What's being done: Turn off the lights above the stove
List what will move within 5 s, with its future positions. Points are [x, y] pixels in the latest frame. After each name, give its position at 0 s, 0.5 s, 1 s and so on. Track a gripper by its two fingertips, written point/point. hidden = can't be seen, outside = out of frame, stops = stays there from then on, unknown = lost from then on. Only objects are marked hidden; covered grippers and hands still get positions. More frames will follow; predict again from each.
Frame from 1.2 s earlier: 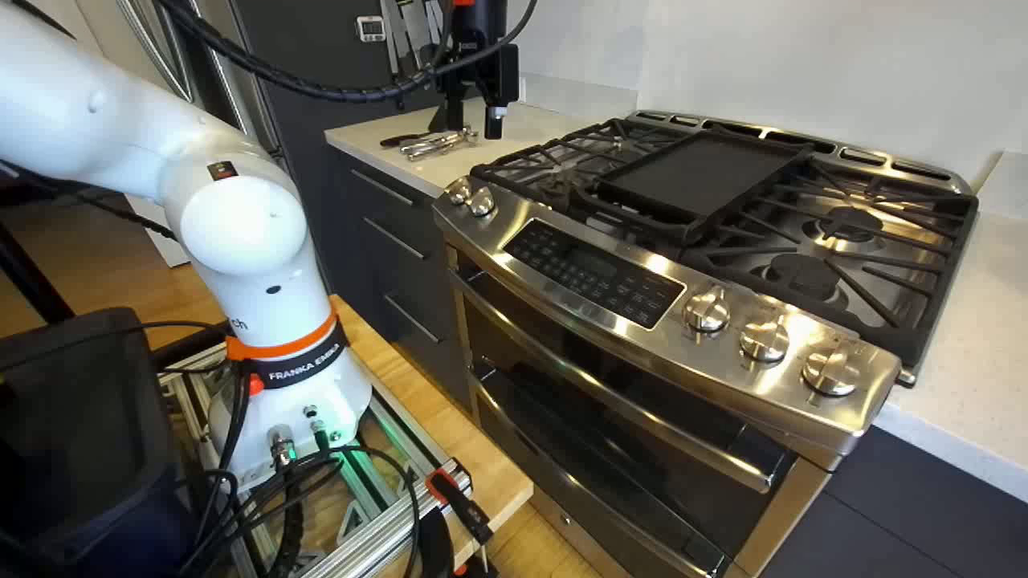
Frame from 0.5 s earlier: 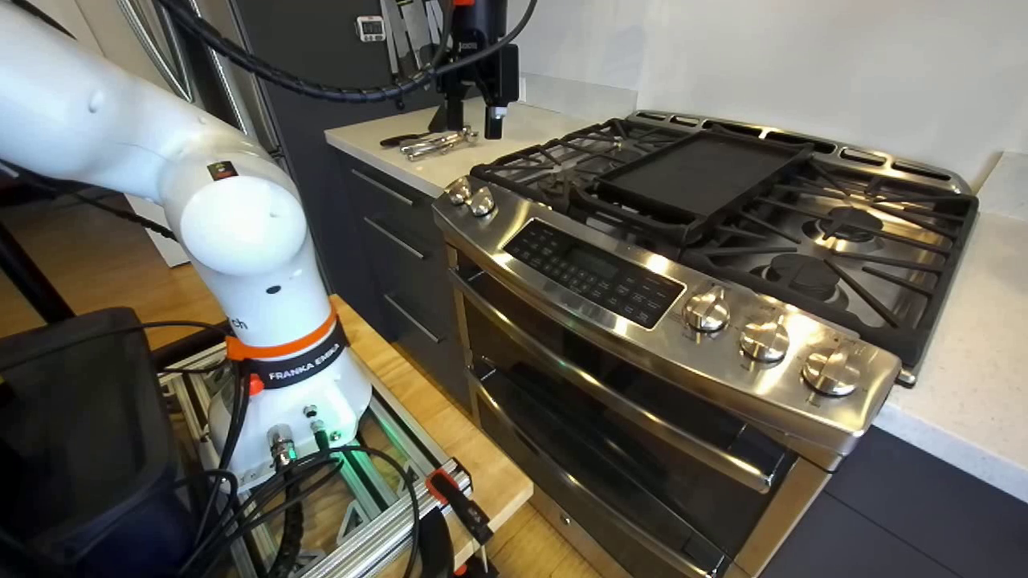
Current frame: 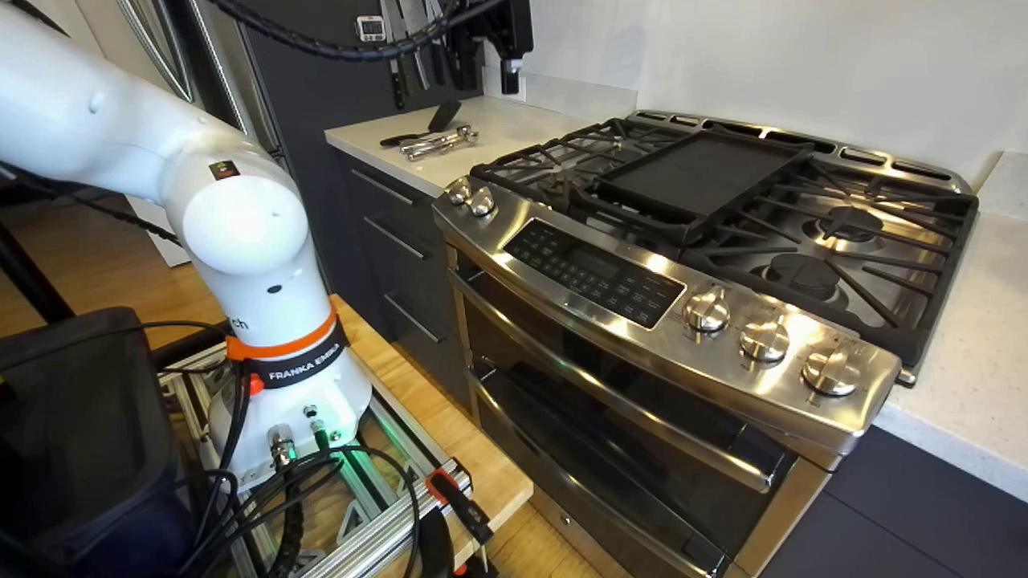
gripper: [512, 95]/[473, 93] outside outside outside outside outside outside outside outside outside outside

